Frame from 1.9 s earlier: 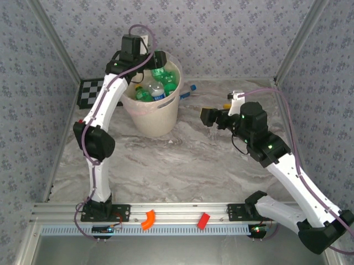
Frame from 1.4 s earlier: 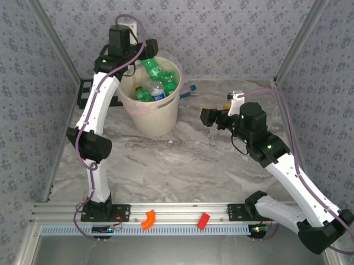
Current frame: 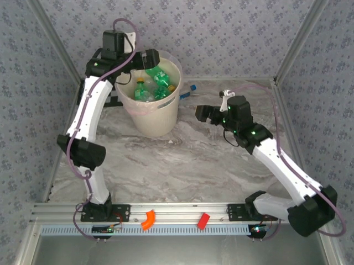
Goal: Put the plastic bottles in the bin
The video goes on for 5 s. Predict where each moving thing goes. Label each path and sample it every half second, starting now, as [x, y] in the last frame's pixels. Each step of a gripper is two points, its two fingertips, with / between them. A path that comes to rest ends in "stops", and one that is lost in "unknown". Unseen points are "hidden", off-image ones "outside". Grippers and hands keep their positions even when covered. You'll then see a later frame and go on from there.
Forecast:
clear bottle with blue cap: [183, 93] [183, 93] [183, 93] [183, 93] [183, 93] [184, 93] [185, 94] [187, 95] [198, 96] [208, 82] [196, 69]
robot's left gripper: [136, 58]/[156, 55] [131, 76]/[151, 73] [128, 91]/[148, 89] [125, 93]/[145, 90] [122, 94]/[143, 91] [120, 94]/[141, 91] [120, 95]/[140, 92] [119, 95]/[140, 92] [118, 95]/[138, 92] [115, 97]/[136, 94] [112, 103]/[132, 100]
robot's right gripper: [199, 106]/[217, 107] [204, 87]/[213, 94] [200, 78]/[205, 87] [197, 79]/[201, 88] [194, 80]/[197, 89] [192, 78]/[195, 87] [192, 81]/[194, 87] [195, 84]/[196, 88] [209, 86]/[210, 89] [226, 69]/[227, 72] [215, 45]/[217, 48]

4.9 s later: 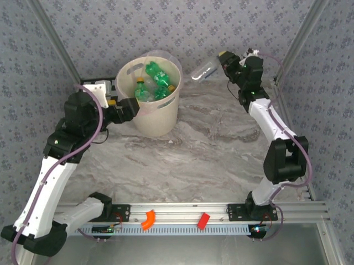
clear bottle with blue cap: [205, 70] [172, 68] [145, 77] [142, 87] stops
robot's left gripper: [113, 101]/[134, 98] [106, 108]/[126, 106] [100, 114]/[120, 113] [100, 118]/[120, 117] [103, 117]/[123, 115] [111, 113]/[131, 110] [103, 132]/[125, 128] [90, 133]/[112, 129] [96, 130]/[115, 127] [98, 128]/[117, 125] [99, 126]/[118, 124]
robot's right gripper: [222, 53]/[224, 56] [186, 41]/[189, 43] [149, 50]/[153, 51] [139, 55]/[154, 59] [140, 57]/[158, 59] [169, 75]/[188, 74] [213, 108]/[232, 111] [227, 126]/[248, 125] [237, 124]/[256, 124] [240, 127]/[260, 128] [240, 124]/[259, 126]

